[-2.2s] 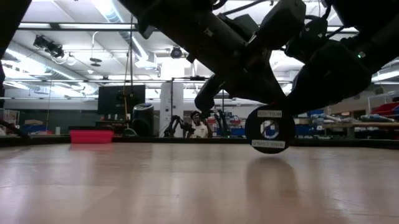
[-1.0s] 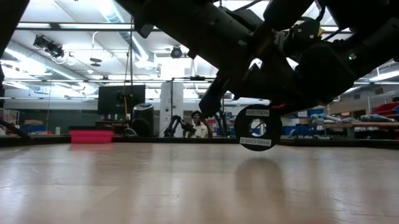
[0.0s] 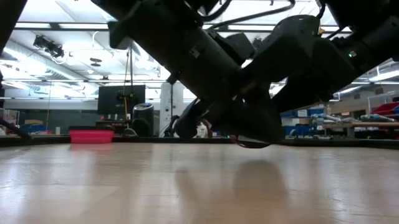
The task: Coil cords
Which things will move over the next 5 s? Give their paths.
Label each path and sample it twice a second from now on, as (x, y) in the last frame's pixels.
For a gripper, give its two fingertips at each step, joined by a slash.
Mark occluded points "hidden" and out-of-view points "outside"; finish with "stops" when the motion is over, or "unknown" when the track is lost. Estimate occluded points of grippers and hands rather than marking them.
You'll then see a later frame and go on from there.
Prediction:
black cable spool: (255, 124) (263, 128) (270, 132) stops
red wire: (243, 136) (243, 142) (243, 148) (244, 151) (243, 151) (242, 151) (242, 151) (243, 151) (245, 145) (251, 131) (256, 116)
robot's left gripper: (273, 139)/(282, 136) (284, 158)/(296, 153) (258, 172)/(268, 169) (216, 163)/(223, 163) (204, 153)/(209, 154) (212, 120)/(213, 125) (219, 126)/(222, 129) (218, 139)/(226, 144) (216, 149)/(222, 156) (210, 132)/(210, 132) (242, 91)/(242, 91)
robot's right gripper: (260, 115)/(260, 115) (265, 122)/(265, 122) (276, 131)/(275, 131) (280, 133)/(279, 133) (279, 133)/(279, 133) (278, 133)/(278, 133) (276, 132)/(276, 132) stops

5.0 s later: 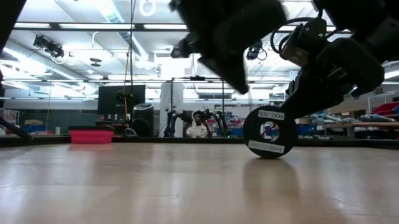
black cable spool: (270, 132) (267, 132) (266, 132) (270, 132) (273, 132) (275, 133) (275, 133) (275, 133) (288, 132) (310, 132) (332, 132)
red wire: (256, 116) (267, 117) (272, 116) (275, 113) (277, 111) (277, 111) (277, 111) (277, 112) (280, 115) (285, 119) (298, 121)
robot's left gripper: (242, 91)/(242, 91) (277, 99)/(277, 99) (277, 104)/(279, 104) (274, 107)/(276, 107) (274, 107)/(276, 107) (274, 107)/(277, 107) (274, 107)/(277, 107) (273, 107)/(276, 107) (273, 106)/(276, 107) (274, 103)/(276, 103) (288, 97)/(291, 97)
robot's right gripper: (275, 130)/(275, 130) (276, 132)/(276, 132) (277, 128)/(276, 129) (284, 122)/(281, 123) (301, 110)/(295, 113) (299, 73)/(291, 79) (287, 78)/(281, 84) (279, 88)/(274, 92) (276, 96)/(276, 97) (283, 103)/(283, 103) (300, 77)/(300, 77)

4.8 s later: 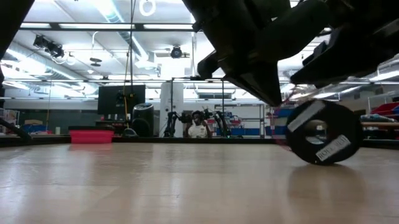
black cable spool: (324, 132) (345, 132) (366, 132) (388, 132) (391, 132) (394, 132) (397, 132) stops
red wire: (289, 121) (311, 120) (334, 118) (357, 116) (359, 118) (362, 120) (365, 122) (364, 125) (363, 128) (362, 131) (362, 131)
robot's left gripper: (275, 103)/(278, 103) (288, 98)/(292, 98) (294, 97)/(298, 97) (321, 91)/(324, 89) (338, 64)/(342, 63) (353, 78)/(356, 76) (364, 85)/(376, 80) (377, 98)/(393, 91) (384, 113)/(397, 111) (382, 119)/(382, 119) (380, 121)/(380, 121)
robot's right gripper: (292, 83)/(291, 84) (325, 82)/(325, 82) (362, 78)/(362, 78) (389, 66)/(388, 66) outside outside outside outside outside outside outside

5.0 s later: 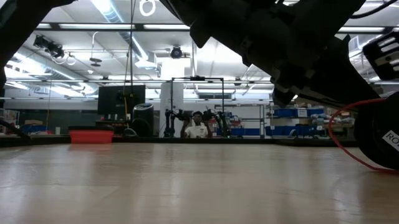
black cable spool: (398, 132) (398, 132) (398, 131) (393, 131) (383, 121) (382, 100) (384, 71) (391, 28) (393, 21) (394, 26) (389, 36)
red wire: (362, 131) (362, 131) (369, 131) (382, 128) (388, 120) (386, 102) (386, 76) (387, 42) (383, 39) (379, 33) (374, 42)
robot's left gripper: (380, 121)/(380, 121) (380, 121)/(380, 121) (380, 122)/(380, 122) (367, 122)/(367, 122) (356, 120)/(356, 120) (351, 118)/(351, 118) (356, 58)/(356, 58) (362, 22)/(362, 22) (371, 10)/(371, 10) (372, 12)/(372, 12) (367, 19)/(367, 19)
robot's right gripper: outside outside outside outside outside outside outside (397, 61)/(396, 61) outside outside outside

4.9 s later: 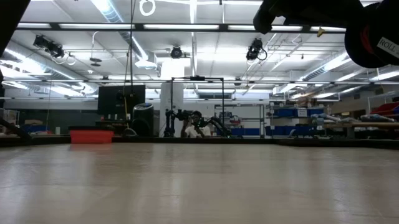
black cable spool: (391, 32) (386, 45) (356, 78) (349, 97) (361, 98) (366, 96) (371, 104) (375, 110) (374, 107) (373, 106) (369, 105)
red wire: (375, 39) (371, 49) (334, 107) (315, 133) (318, 131) (323, 131) (328, 134) (331, 138) (329, 135) (309, 130) (299, 101)
robot's left gripper: (366, 20)/(366, 20) (361, 32)/(361, 32) (335, 62)/(335, 62) (316, 87)/(316, 87) (330, 82)/(330, 82) (343, 70)/(343, 70) (322, 84)/(331, 82) (318, 101)/(335, 93) (304, 143)/(320, 144) (292, 152)/(292, 152) (261, 98)/(261, 98)
robot's right gripper: outside outside outside/(398, 51) outside (367, 62)/(358, 66) (351, 72)/(343, 75) (356, 92)/(356, 92) (353, 92)/(353, 92) stops

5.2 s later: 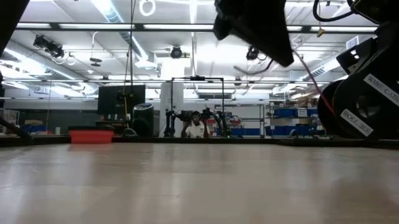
black cable spool: (366, 105) (337, 86) (308, 67) (291, 49) (289, 34) hidden hidden (349, 123) (358, 131) (356, 133) (354, 132)
red wire: (307, 78) (302, 71) (298, 64) (294, 60) (285, 66) (278, 66) (296, 94) (314, 121) (330, 127) (340, 127) (342, 127)
robot's left gripper: (286, 63)/(286, 63) (340, 17)/(340, 17) (333, 37)/(333, 37) (318, 60)/(318, 60) (298, 75)/(298, 75) (276, 70)/(276, 70) (288, 102)/(289, 102) (295, 124)/(297, 126) (306, 132)/(308, 133) (324, 111)/(327, 112) (318, 108)/(326, 112)
robot's right gripper: (348, 92)/(348, 92) (314, 72)/(314, 72) (291, 57)/(291, 57) (296, 34)/(296, 34) (302, 21)/(302, 21) (307, 18)/(307, 18) (325, 51)/(325, 51) (356, 108)/(356, 108) (367, 140)/(367, 140) (364, 147)/(364, 147) (361, 146)/(361, 146)

